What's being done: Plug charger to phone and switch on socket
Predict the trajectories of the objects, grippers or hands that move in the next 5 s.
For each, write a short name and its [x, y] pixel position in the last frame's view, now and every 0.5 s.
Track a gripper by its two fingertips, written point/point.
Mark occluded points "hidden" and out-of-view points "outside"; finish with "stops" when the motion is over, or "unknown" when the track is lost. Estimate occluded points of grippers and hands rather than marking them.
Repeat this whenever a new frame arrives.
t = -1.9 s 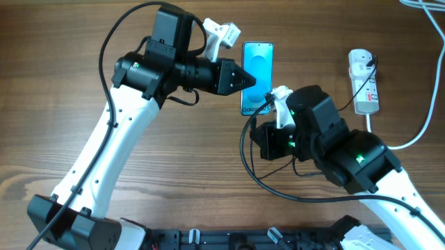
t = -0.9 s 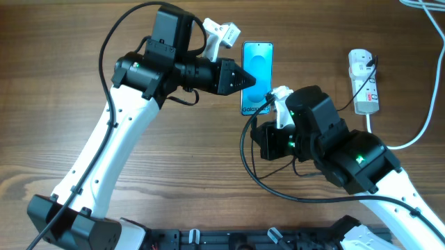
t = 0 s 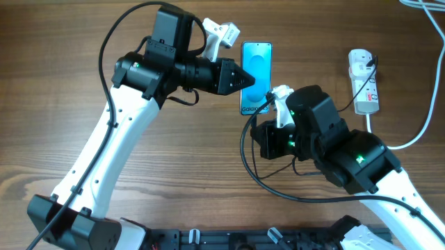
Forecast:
blue-screen Galaxy phone: [256, 78] [256, 78] [256, 78] [254, 76] [253, 75] [254, 81] [249, 85] [246, 93] [243, 103] [241, 109] [238, 114]
black charger cable plug: [254, 122] [254, 122] [254, 122] [253, 119] [252, 118] [253, 124] [248, 127] [244, 131] [242, 136] [239, 140] [237, 144]
robot's left gripper: [252, 81]/[252, 81] [252, 81]/[252, 81] [252, 81]/[252, 81] [250, 80]/[251, 80] [249, 77]/[249, 77] [251, 83]/[251, 83] [248, 83]/[248, 83] [240, 101]/[240, 101] [241, 105]/[241, 105] [239, 112]/[240, 112] [236, 115]/[237, 115]
robot's right gripper: [253, 132]/[253, 132] [253, 132]/[253, 132] [253, 132]/[253, 132] [252, 129]/[252, 129] [251, 125]/[252, 125] [254, 117]/[261, 115] [260, 131]/[295, 127] [264, 131]/[300, 131] [257, 129]/[293, 133] stops

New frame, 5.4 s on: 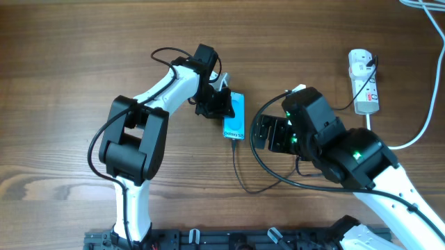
robot's left gripper: [228, 117]/[234, 116] [218, 119]/[228, 118] [194, 92]/[222, 88] [184, 74]/[217, 70] stops
robot's right gripper: [255, 128]/[291, 133] [256, 132]/[292, 136] [317, 100]/[356, 112] [405, 64]/[435, 92] [394, 71]/[420, 96] [385, 78]/[407, 101] [376, 81]/[397, 104] [375, 79]/[395, 101] [372, 79]/[393, 102] [372, 93]/[392, 119] [386, 95]/[411, 124]

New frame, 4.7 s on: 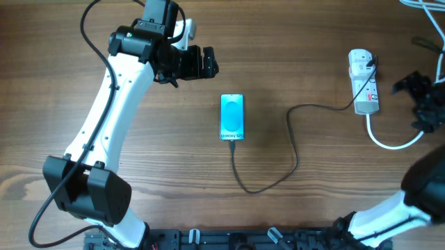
robot's right gripper: [393, 94]/[413, 123] [360, 106]/[389, 130] [344, 123]/[370, 147] [348, 119]/[367, 151] [326, 102]/[362, 109] [324, 116]/[364, 112] [322, 125]/[360, 121] [320, 126]/[358, 123] stops

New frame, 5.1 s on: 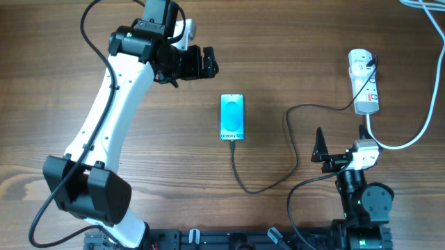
robot's left gripper: [184, 74]/[217, 70] [184, 74]/[217, 70] [174, 79]/[209, 76] [155, 111]/[191, 109] [153, 111]/[187, 116] [132, 121]/[167, 126] [130, 127]/[167, 134] [121, 128]/[158, 130] [119, 133]/[155, 132] [113, 133]/[151, 132] [114, 133]/[152, 133]

